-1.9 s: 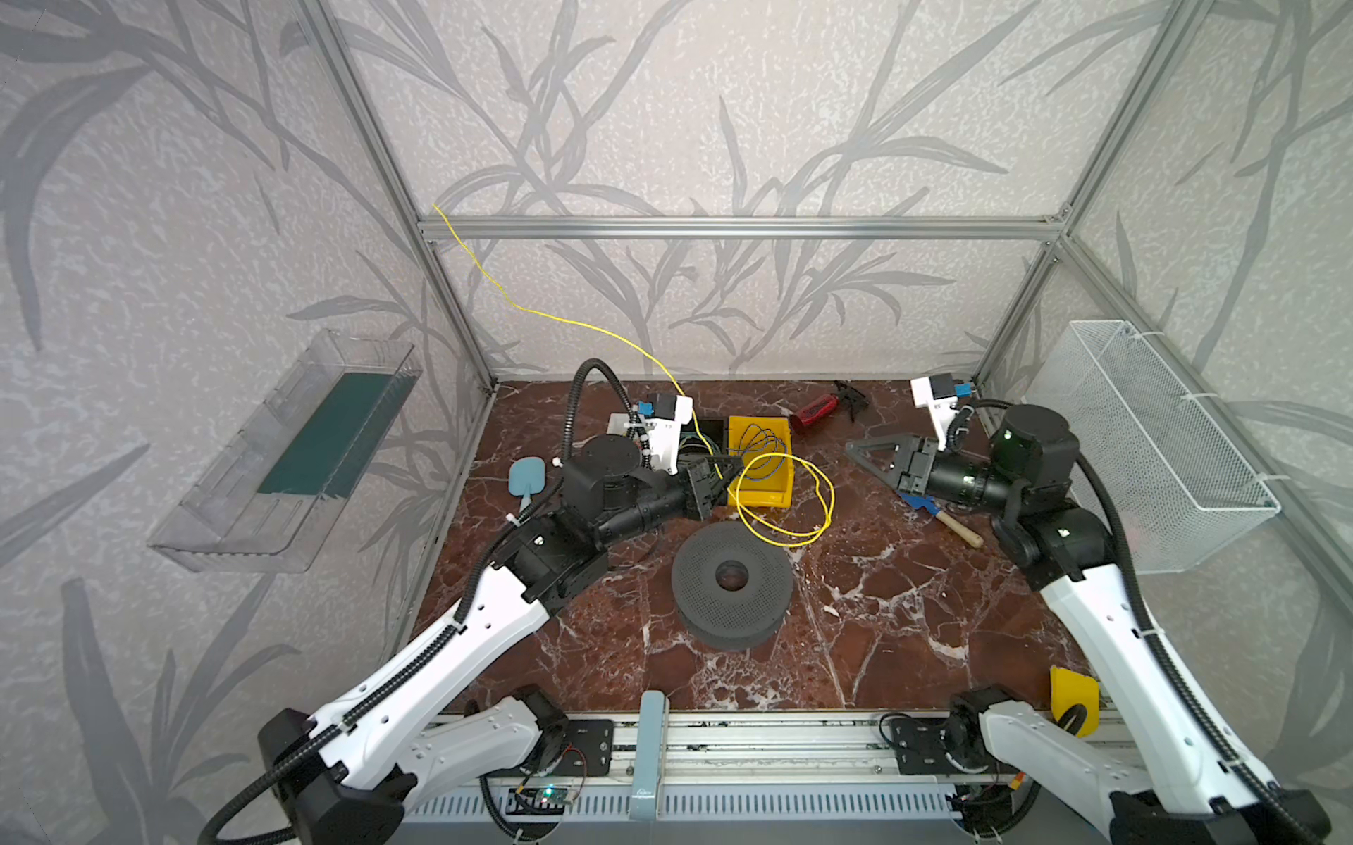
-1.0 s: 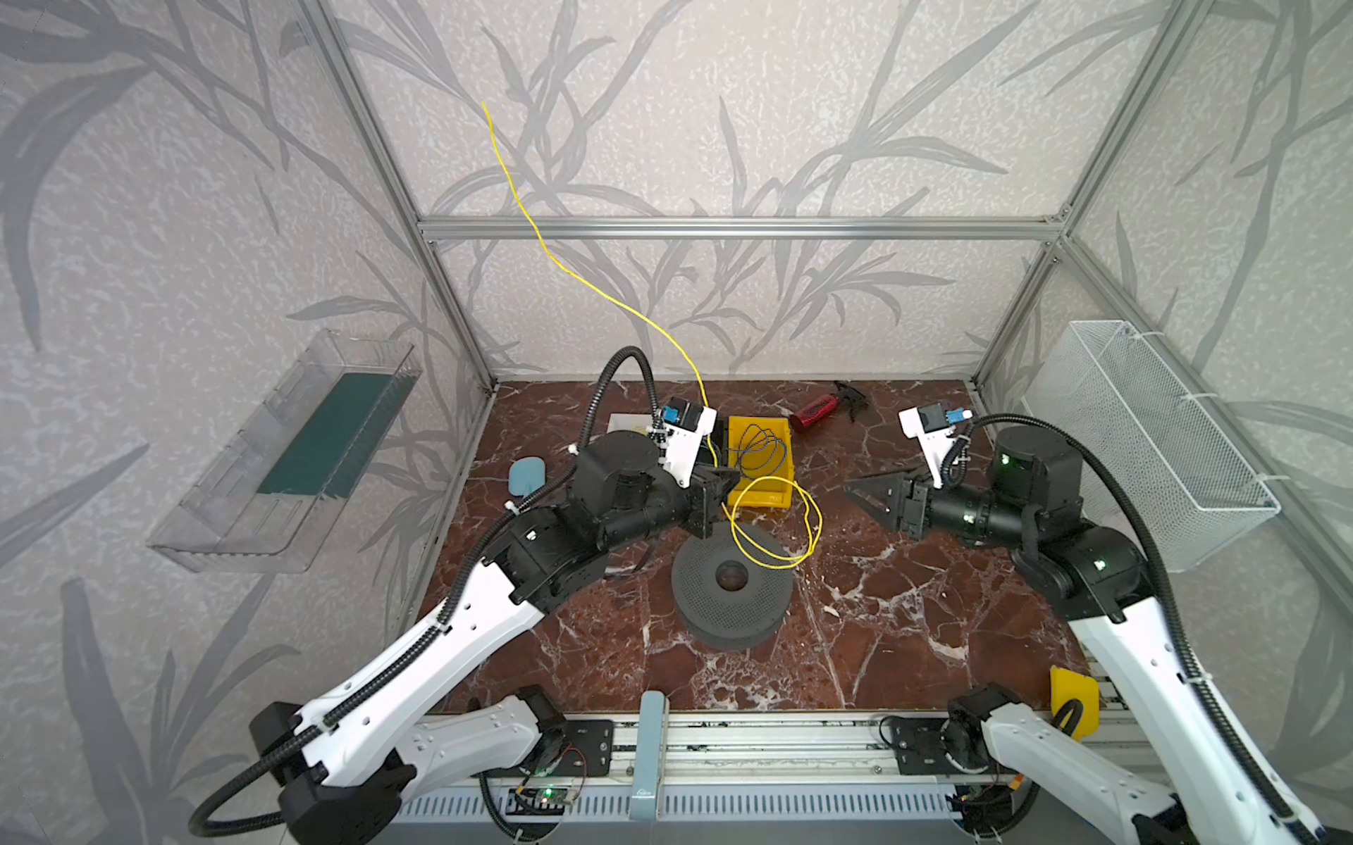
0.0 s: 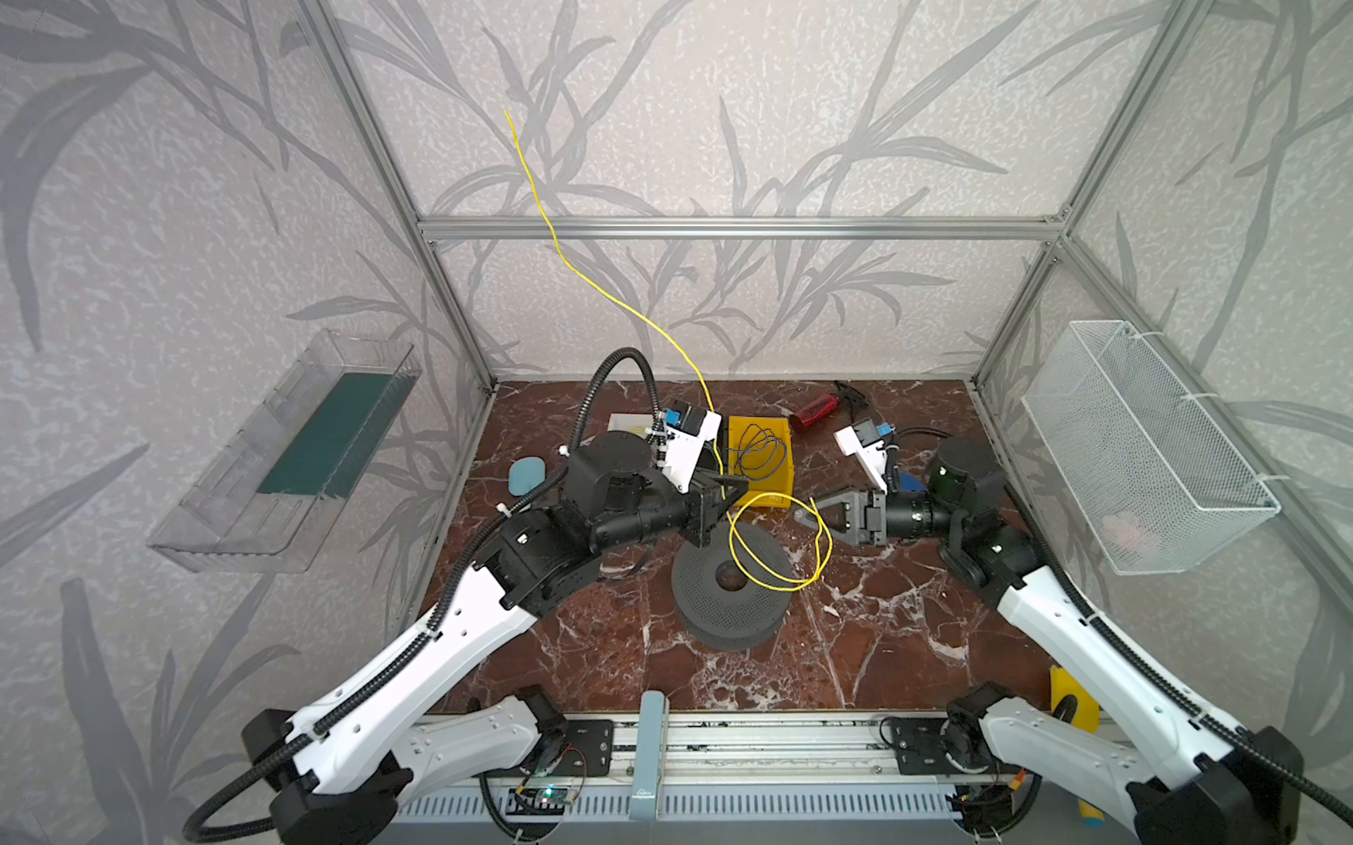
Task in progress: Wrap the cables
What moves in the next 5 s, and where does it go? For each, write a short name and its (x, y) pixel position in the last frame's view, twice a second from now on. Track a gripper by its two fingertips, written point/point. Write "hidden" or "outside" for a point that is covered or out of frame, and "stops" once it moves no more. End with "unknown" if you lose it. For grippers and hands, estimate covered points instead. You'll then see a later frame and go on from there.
yellow cable: (717, 442) (710, 428) (719, 388) (723, 373) (727, 363) (729, 360) (729, 363) (723, 372) (709, 387) (692, 401) (672, 415)
robot's left gripper: (748, 487)/(748, 487) (729, 475)/(729, 475) (743, 463)/(744, 463) (742, 465)/(742, 465) (746, 465)/(746, 465) (746, 467)/(746, 467) (746, 467)/(746, 467) (748, 467)/(748, 467) (731, 459)/(731, 459) (730, 467)/(731, 467) (705, 467)/(705, 467)
robot's right gripper: (794, 515)/(793, 511) (858, 478)/(869, 477) (790, 511)/(805, 500) (774, 509)/(795, 494) (769, 511)/(796, 489) (769, 507)/(798, 484) (777, 510)/(810, 488) (788, 500)/(790, 499) (825, 466)/(826, 465) (830, 473)/(831, 473) (835, 469)/(837, 471)

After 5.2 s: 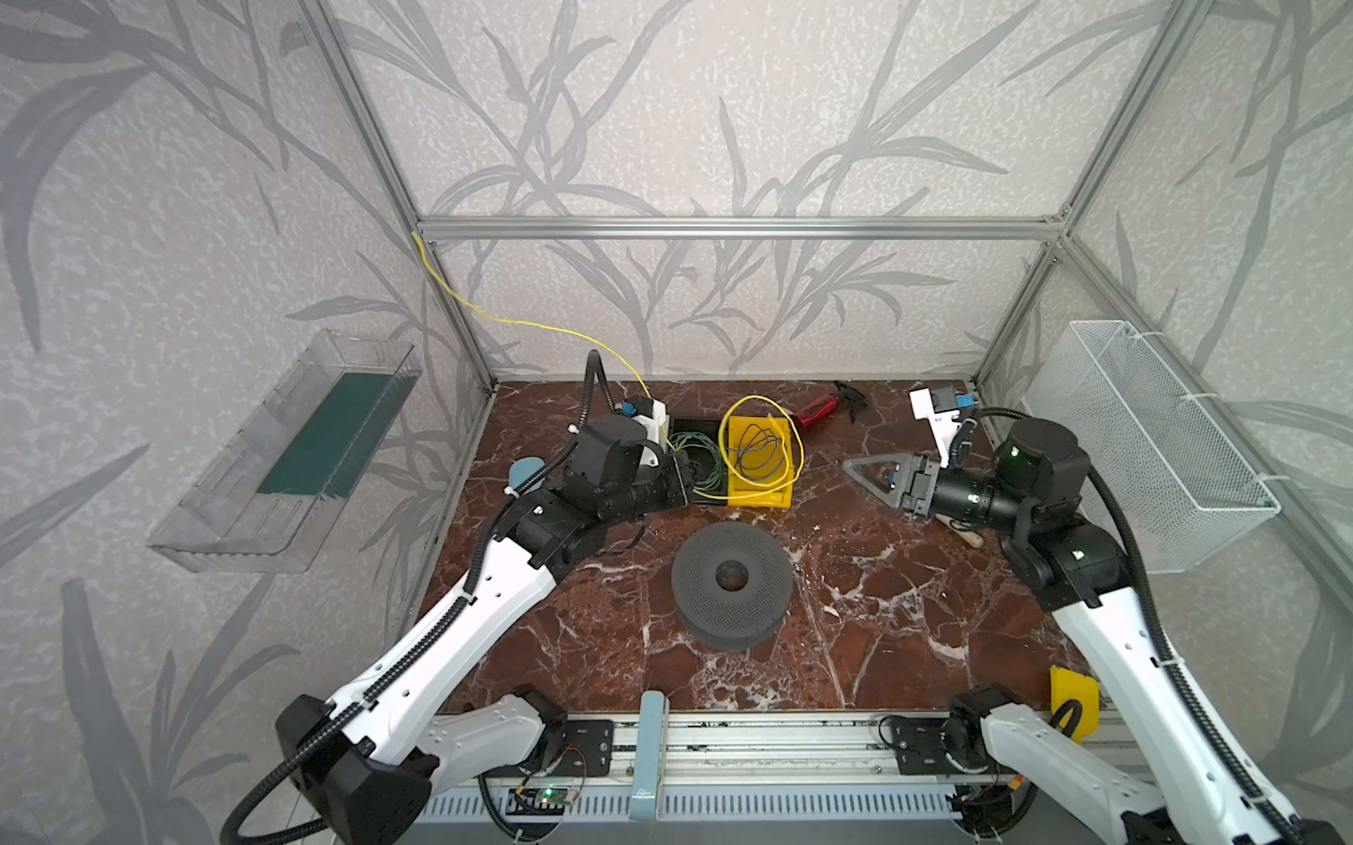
yellow cable: (664, 420) (691, 434) (712, 406) (724, 379) (731, 367) (753, 352) (751, 346) stops
robot's left gripper: (701, 470)/(701, 470) (728, 485)/(728, 485) (727, 483)/(728, 483) (731, 468)/(732, 468) (735, 473)/(735, 473) (742, 473)/(743, 473) (745, 474)/(745, 474) (726, 463)/(726, 463) stops
robot's right gripper: (844, 463)/(850, 463) (863, 453)/(868, 456) (879, 443)/(883, 437) (816, 496)/(827, 483) (811, 485)/(835, 471) (800, 486)/(829, 473) (787, 487)/(814, 476) (837, 481)/(866, 466) (793, 482)/(812, 471) (777, 477)/(806, 464) (771, 466)/(783, 462)

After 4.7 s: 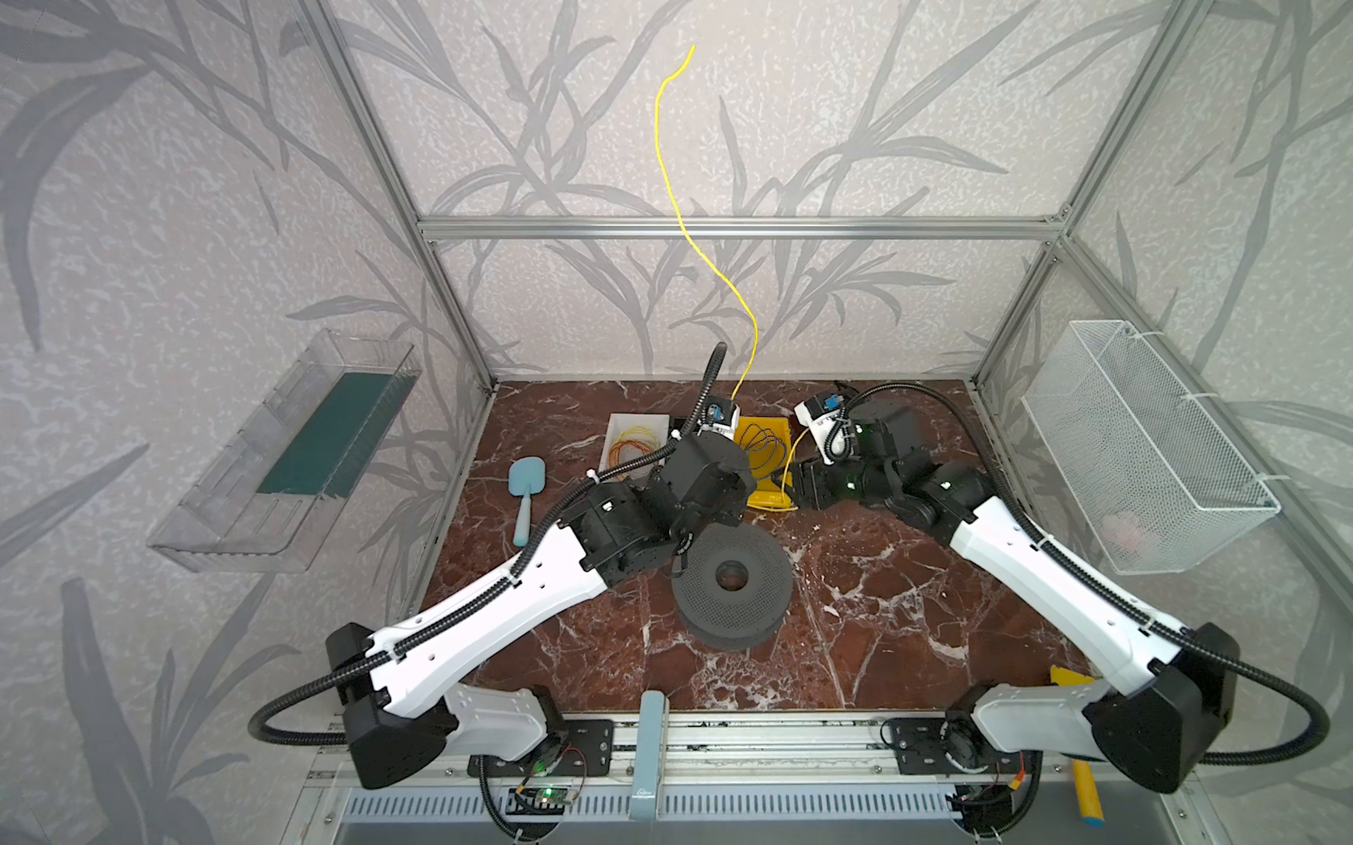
yellow cable: (757, 334) (742, 340) (717, 350) (675, 346) (649, 327) (620, 334) (592, 342) (595, 349) (640, 349) (679, 351) (692, 362)
robot's left gripper: (730, 468)/(730, 468) (723, 469)/(723, 469) (694, 446)/(695, 447) (662, 404)/(662, 404) (631, 374)/(631, 374) (637, 378)/(638, 378) (649, 408)/(649, 408) (653, 394)/(654, 394) (709, 407)/(709, 407) (713, 408)/(713, 408) (728, 413)/(729, 412)
robot's right gripper: (773, 475)/(800, 464) (774, 460)/(775, 460) (819, 458)/(820, 458) (865, 517)/(866, 518) (927, 516)/(928, 517) (928, 529)/(928, 530) (925, 500)/(928, 505) (912, 464)/(938, 484) (822, 444)/(846, 430) (737, 452)/(747, 428) (729, 449)/(732, 437)

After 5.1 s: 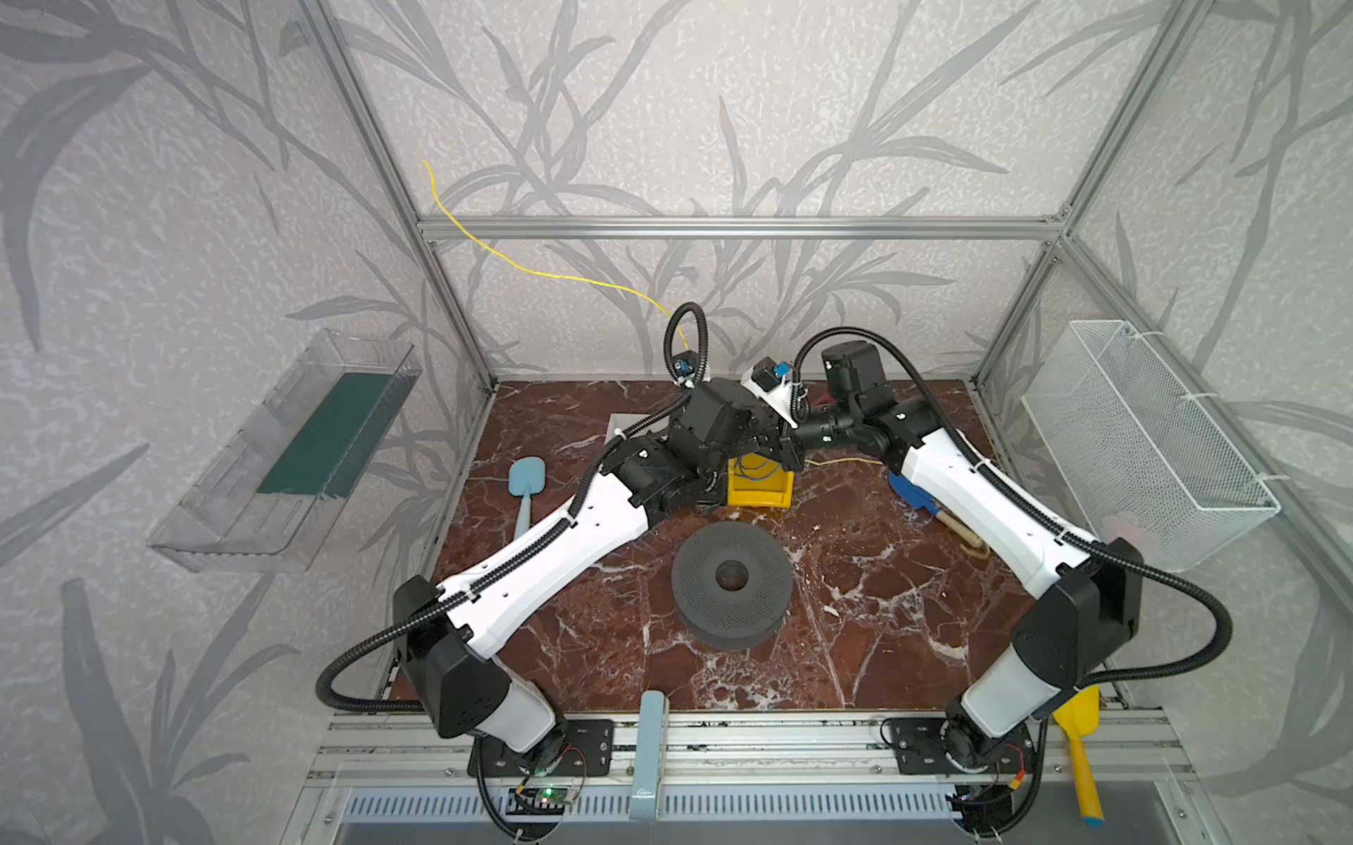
yellow cable: (696, 365) (699, 372) (709, 388) (722, 406) (733, 436) (732, 456) (730, 475) (733, 493) (738, 484) (742, 511) (746, 555)
robot's left gripper: (730, 415)/(731, 415) (706, 424)/(749, 414) (623, 423)/(679, 416) (527, 398)/(600, 388) (535, 362)/(602, 353) (554, 374)/(593, 353) (551, 354)/(582, 336) (545, 345)/(564, 331) (546, 350)/(546, 350) (557, 413)/(557, 413) (629, 430)/(629, 430)
robot's right gripper: (730, 444)/(731, 440) (732, 445)/(733, 444) (735, 457)/(735, 455) (750, 489)/(750, 488) (761, 521)/(761, 520) (763, 529)/(764, 528) (757, 541)/(757, 540) (753, 565)/(754, 564) (750, 527)/(750, 525) (736, 476)/(739, 467) (757, 485)/(772, 450)

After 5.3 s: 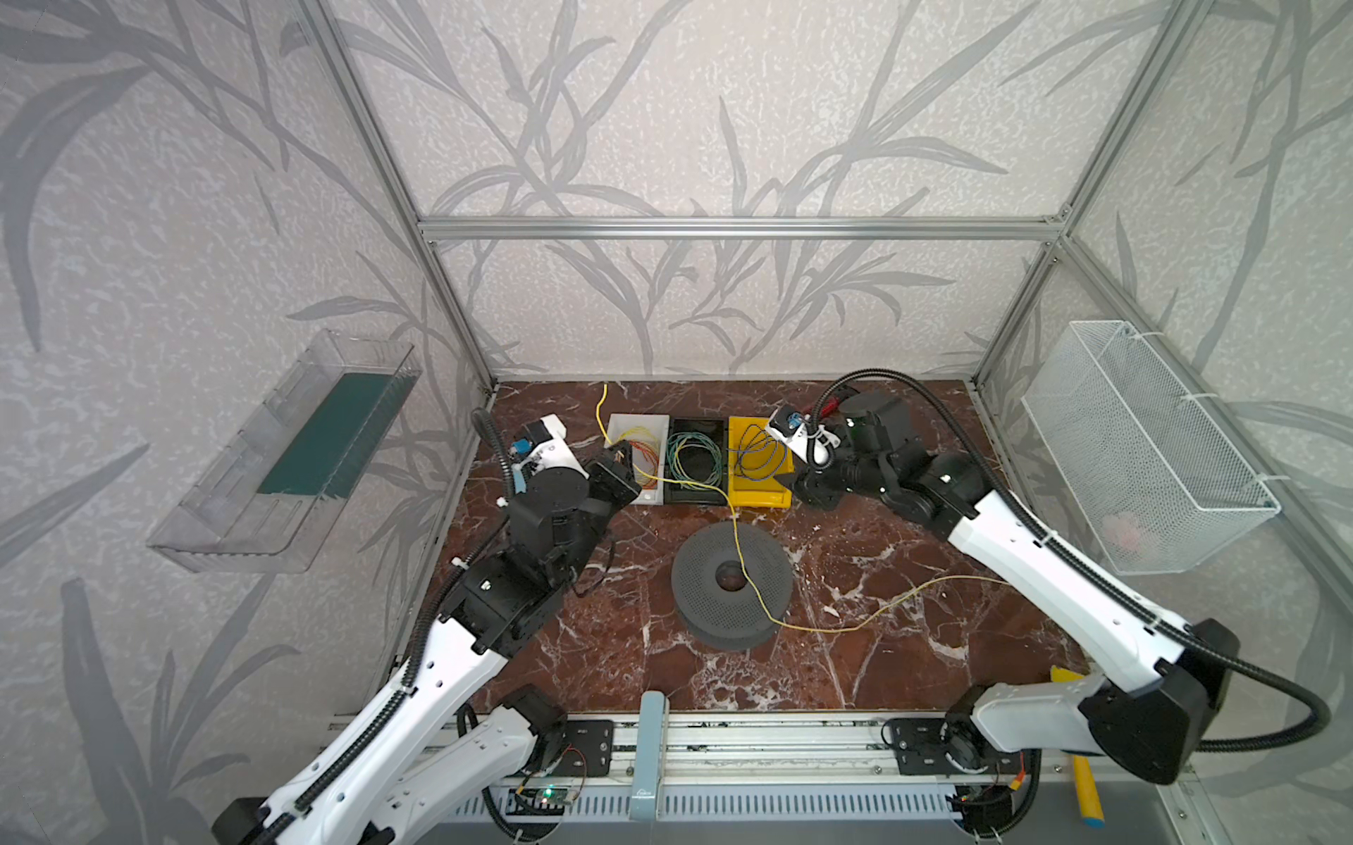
yellow cable: (748, 581) (773, 607) (774, 612) (774, 613) (780, 623) (790, 638) (800, 653) (801, 655) (803, 655) (812, 653) (822, 651)
dark grey spool: (731, 583) (731, 583) (731, 583) (731, 583) (731, 583) (731, 583) (731, 583) (731, 583) (736, 580) (711, 545) (686, 541)
robot's left gripper: (628, 445)/(628, 444) (636, 497)/(636, 497) (638, 518)/(638, 518) (642, 520)/(643, 520) (613, 525)/(645, 500) (591, 523)/(625, 503) (653, 570)/(681, 556) (670, 590)/(694, 577) (702, 574)/(705, 571) (696, 522)/(696, 521) (700, 520)/(700, 520)
robot's right gripper: (775, 478)/(799, 442) (687, 522)/(701, 476) (655, 548)/(662, 512) (646, 545)/(646, 542) (661, 541)/(661, 540) (690, 533)/(690, 531) (707, 542)/(707, 541) (707, 542)/(707, 541) (707, 538)/(706, 537) (740, 520)/(740, 519) (763, 516)/(763, 515)

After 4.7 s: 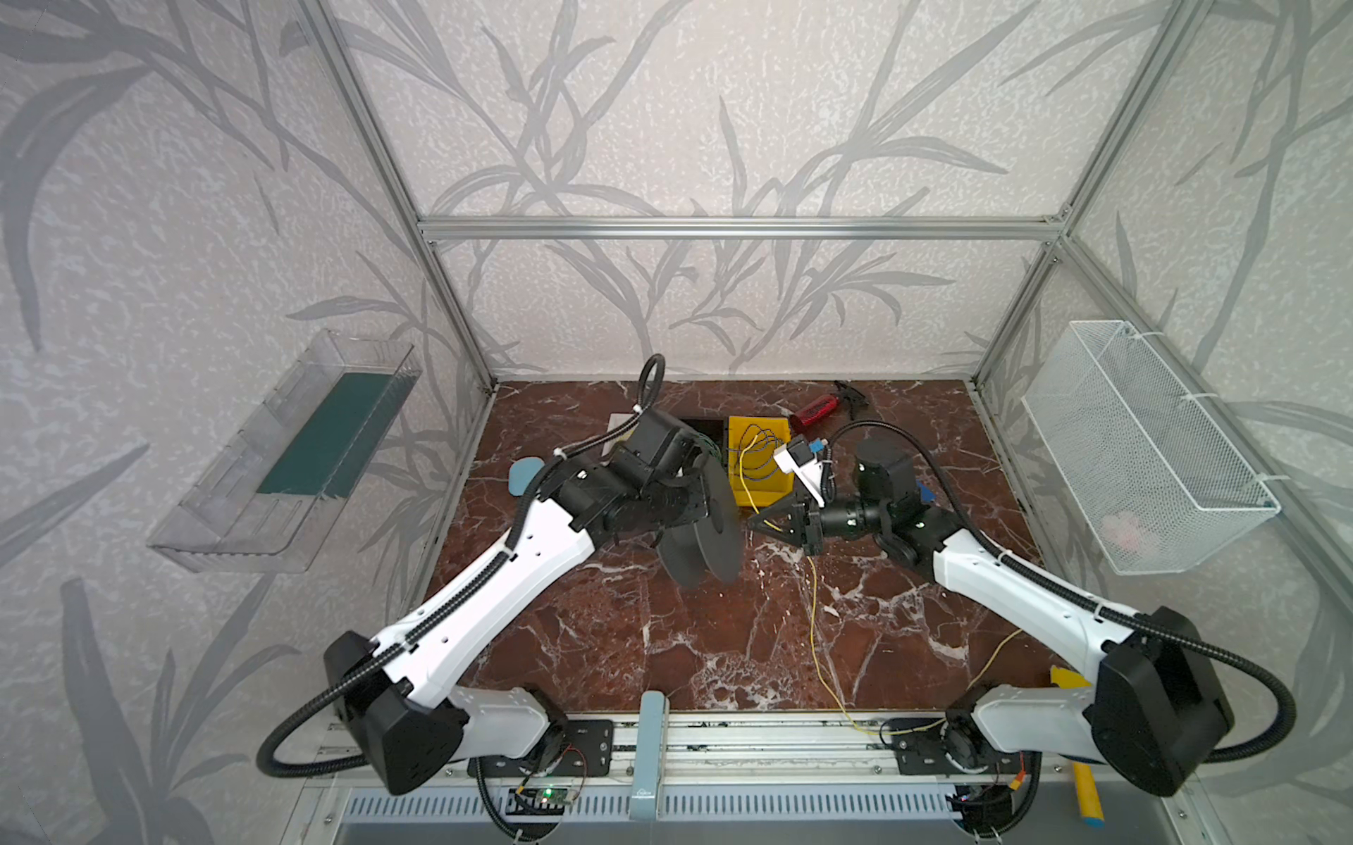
yellow cable: (816, 653) (825, 651) (825, 651) (816, 687) (814, 703) (814, 702) (814, 702) (814, 700) (814, 699) (810, 697) (800, 695)
robot's left gripper: (700, 502)/(701, 502) (702, 524)/(703, 524) (696, 519)/(722, 516) (628, 489)/(667, 476) (625, 535)/(673, 526) (638, 526)/(686, 520) (646, 526)/(686, 523) (650, 525)/(683, 523) (646, 522)/(686, 519) (662, 516)/(681, 514) (663, 518)/(664, 518)
robot's right gripper: (749, 523)/(749, 522) (767, 520)/(767, 519) (767, 526)/(767, 525) (727, 567)/(727, 566) (692, 579)/(693, 579) (686, 576)/(687, 575) (687, 578)/(688, 578) (687, 579)/(688, 578) (684, 570)/(685, 570) (680, 564)/(682, 563) (672, 566)/(679, 563)

